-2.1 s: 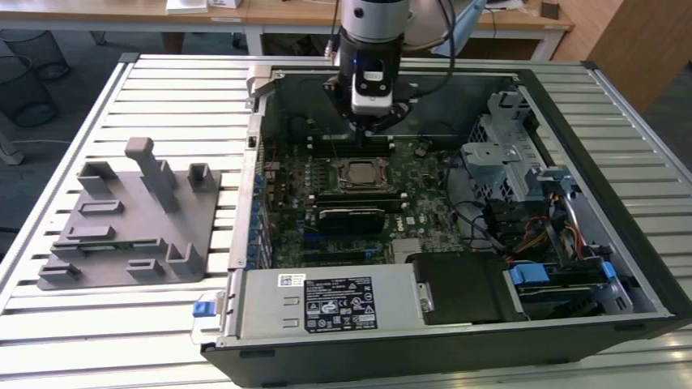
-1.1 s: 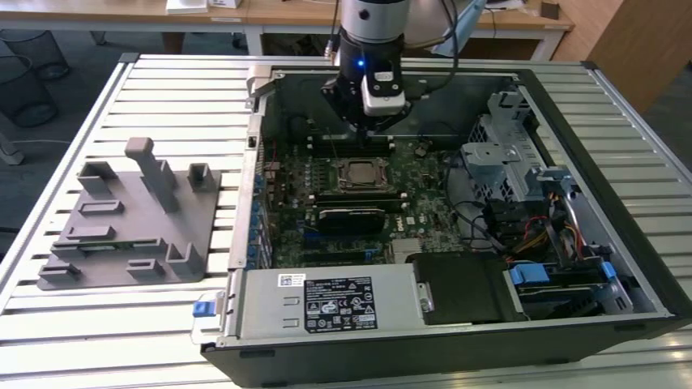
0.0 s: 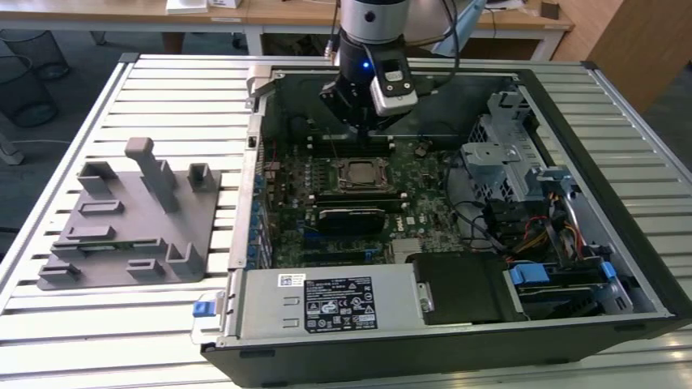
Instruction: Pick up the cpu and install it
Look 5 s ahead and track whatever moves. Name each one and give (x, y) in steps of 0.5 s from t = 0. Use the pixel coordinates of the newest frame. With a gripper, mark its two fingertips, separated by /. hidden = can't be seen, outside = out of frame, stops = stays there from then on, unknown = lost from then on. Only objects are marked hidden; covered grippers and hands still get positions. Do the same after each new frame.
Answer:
gripper: (361, 151)/(361, 151) (361, 151)/(360, 151) (351, 151)/(351, 151) (350, 151)/(349, 151) (349, 152)/(348, 152) (340, 153)/(340, 153) (331, 153)/(330, 153) (322, 152)/(322, 152) stops

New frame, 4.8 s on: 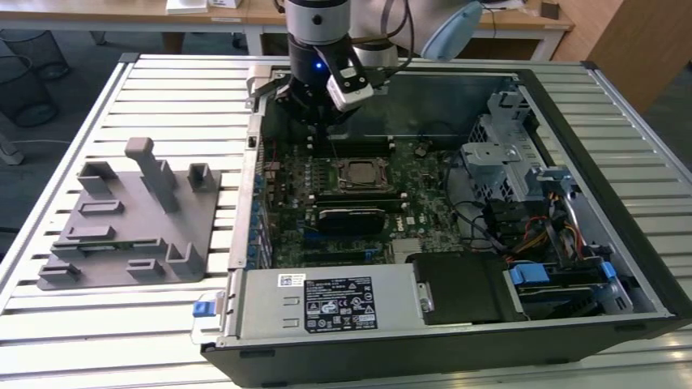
metal CPU socket lever: (333, 148) (333, 148) (333, 148) (333, 148) (333, 148) (334, 148) (336, 147) (338, 146) (341, 146) (346, 147) (351, 149)
gripper: (321, 148)/(321, 148) (319, 148)/(319, 148) (317, 148)/(317, 148) (317, 147)/(317, 147) (320, 146)/(319, 146) (322, 145)/(322, 145) (326, 144)/(326, 144) (331, 144)/(331, 144) (336, 144)/(335, 144) stops

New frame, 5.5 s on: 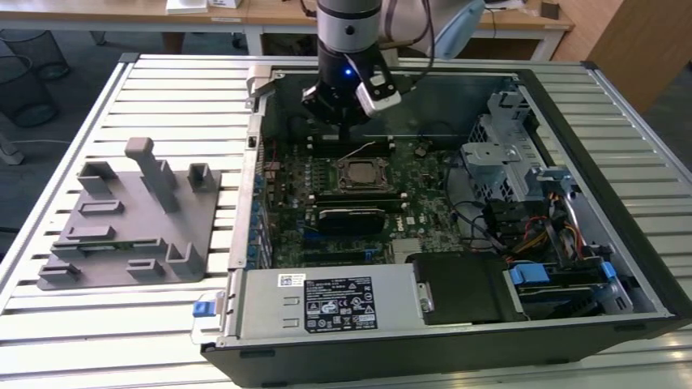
gripper: (343, 145)/(342, 145) (347, 147)/(346, 147) (347, 149)/(346, 149) (349, 150)/(348, 150) (352, 151)/(351, 151) stops

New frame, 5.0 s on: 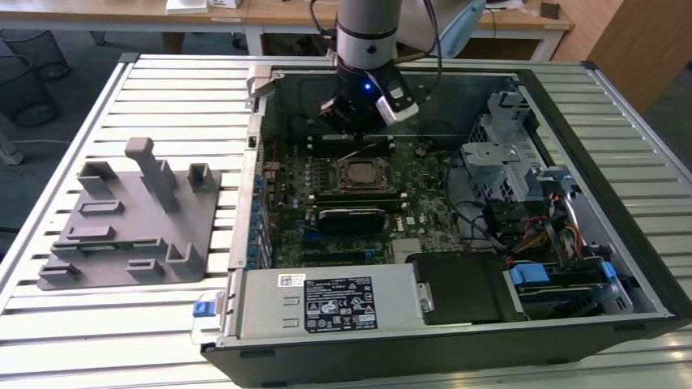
gripper: (355, 153)/(355, 153) (357, 153)/(357, 153) (361, 154)/(361, 154) (363, 155)/(363, 155) (365, 156)/(364, 156) (366, 157)/(366, 157) stops

